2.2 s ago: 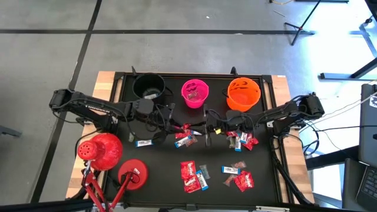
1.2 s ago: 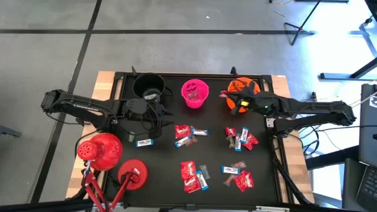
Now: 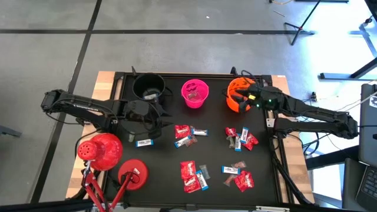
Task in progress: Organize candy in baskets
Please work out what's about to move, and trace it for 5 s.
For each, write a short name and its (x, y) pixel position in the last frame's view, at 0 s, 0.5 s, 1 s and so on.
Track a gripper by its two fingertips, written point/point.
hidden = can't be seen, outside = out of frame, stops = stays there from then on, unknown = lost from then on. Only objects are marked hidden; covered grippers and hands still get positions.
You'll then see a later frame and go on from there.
red candy packet: (231, 132) (231, 132) (231, 132) (230, 132) (229, 132) (227, 121) (236, 102) (244, 93) (243, 95) (238, 100) (237, 101)
left gripper: (173, 123)/(172, 115) (172, 123)/(171, 116) (171, 124)/(170, 117) (171, 126)/(170, 118) (171, 126)/(170, 118) (171, 126)/(170, 118) (171, 126)/(170, 118) (171, 126)/(170, 118) (171, 126)/(170, 118) (171, 126)/(170, 118) (169, 130)/(168, 123)
right gripper: (231, 96)/(235, 90) (229, 120)/(231, 113) (227, 135)/(229, 127) (227, 136)/(229, 129) (228, 133)/(229, 130) (229, 123)/(229, 120) (237, 104)/(238, 101) (244, 94)/(246, 91) (244, 95)/(247, 89) (236, 95)/(239, 88) (226, 111)/(228, 104)

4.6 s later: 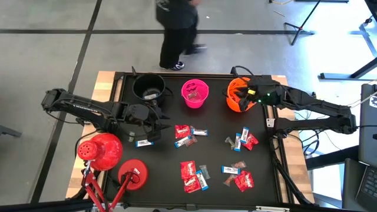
small clear-wrapped candy: (131, 137) (131, 137) (131, 137) (131, 137) hidden hidden hidden hidden hidden (166, 113) (175, 98)
left gripper: (171, 126)/(170, 118) (168, 131)/(168, 124) (157, 137)/(157, 130) (145, 144)/(146, 135) (137, 144)/(139, 136) (133, 141)/(135, 134) (131, 140)/(133, 133) (132, 138)/(133, 134) (132, 137)/(134, 135) (155, 122)/(155, 119) (175, 100)/(175, 97)
right gripper: (234, 94)/(237, 88) (224, 115)/(226, 108) (219, 120)/(221, 113) (215, 124)/(216, 117) (212, 127)/(213, 120) (211, 129)/(212, 122) (210, 130)/(210, 123) (209, 130)/(210, 123) (208, 131)/(209, 124) (208, 128)/(209, 120) (208, 125)/(209, 118)

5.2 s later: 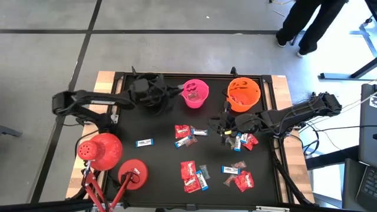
small clear-wrapped candy: (181, 87) (192, 87) (195, 94) stops
blue and white candy bar: (199, 132) (199, 132) (199, 132) (199, 132) (199, 132) (199, 133) (199, 135) (197, 134) (192, 130) (187, 127) (184, 125)
left gripper: (182, 90)/(181, 88) (194, 87)/(193, 85) (199, 89)/(197, 84) (182, 95)/(178, 90) (172, 105)/(169, 99) (166, 113)/(165, 106) (165, 117)/(164, 109) (164, 119)/(164, 111) (164, 121)/(164, 114) (163, 124)/(163, 116) (165, 126)/(165, 117)
right gripper: (208, 125)/(210, 118) (208, 124)/(210, 117) (208, 124)/(210, 117) (207, 128)/(209, 121) (200, 133)/(201, 126) (196, 136)/(196, 129) (197, 137)/(197, 132) (200, 135)/(200, 132) (195, 132)/(195, 130) (190, 129)/(190, 127) (187, 128)/(188, 125)

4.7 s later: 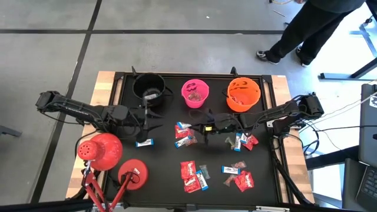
blue and white candy bar: (185, 125) (184, 125) (183, 124) (183, 121) (183, 119) (183, 117) (182, 116) (183, 116) (185, 108) (188, 104) (188, 103)
left gripper: (163, 125)/(163, 117) (166, 127)/(166, 118) (169, 129)/(169, 119) (172, 126)/(172, 116) (175, 124)/(174, 114) (177, 122)/(176, 112) (178, 121)/(177, 111) (178, 122)/(177, 112) (180, 115)/(178, 106) (184, 112)/(183, 102) (188, 110)/(187, 100)
right gripper: (188, 128)/(188, 125) (187, 127)/(187, 125) (186, 127)/(186, 125) (185, 125)/(186, 122) (185, 122)/(186, 120) (184, 121)/(186, 118) (184, 120)/(185, 118) (184, 120)/(185, 118) (187, 113)/(188, 111) (189, 110)/(191, 108) (190, 110)/(191, 108)

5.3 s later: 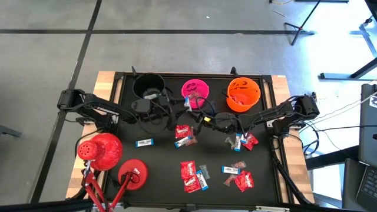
blue and white candy bar: (188, 103) (188, 106) (187, 107) (182, 101) (174, 94) (163, 88) (158, 85) stops
left gripper: (188, 108)/(186, 100) (189, 109)/(187, 104) (188, 109)/(187, 107) (183, 103)/(183, 100) (175, 96)/(174, 94) (165, 91)/(164, 88) (160, 87)/(159, 85) stops
right gripper: (189, 111)/(191, 108) (187, 114)/(191, 110) (187, 117)/(193, 110) (194, 118)/(198, 109) (198, 117)/(202, 109) (202, 118)/(205, 109) (206, 120)/(210, 112) (208, 124)/(213, 115) (206, 128)/(210, 118) (206, 128)/(210, 118) (204, 124)/(209, 115)

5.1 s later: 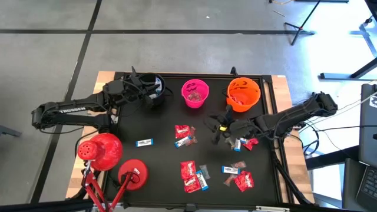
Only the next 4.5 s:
blue and white candy bar: (158, 84) (157, 83) (150, 76) (151, 81) (152, 87) (154, 92) stops
left gripper: (160, 86)/(159, 84) (159, 84)/(158, 82) (152, 77)/(150, 75) (154, 83)/(152, 79) (156, 89)/(154, 83) (158, 95)/(156, 87) (145, 112)/(144, 104) (138, 140)/(140, 131) (142, 147)/(143, 138) (144, 148)/(144, 138)
right gripper: (203, 122)/(208, 114) (207, 131)/(210, 121) (208, 130)/(211, 121) (209, 134)/(212, 125) (210, 138)/(213, 129) (211, 142)/(214, 132) (210, 143)/(214, 133) (209, 145)/(212, 135) (208, 149)/(210, 140) (207, 151)/(209, 142)

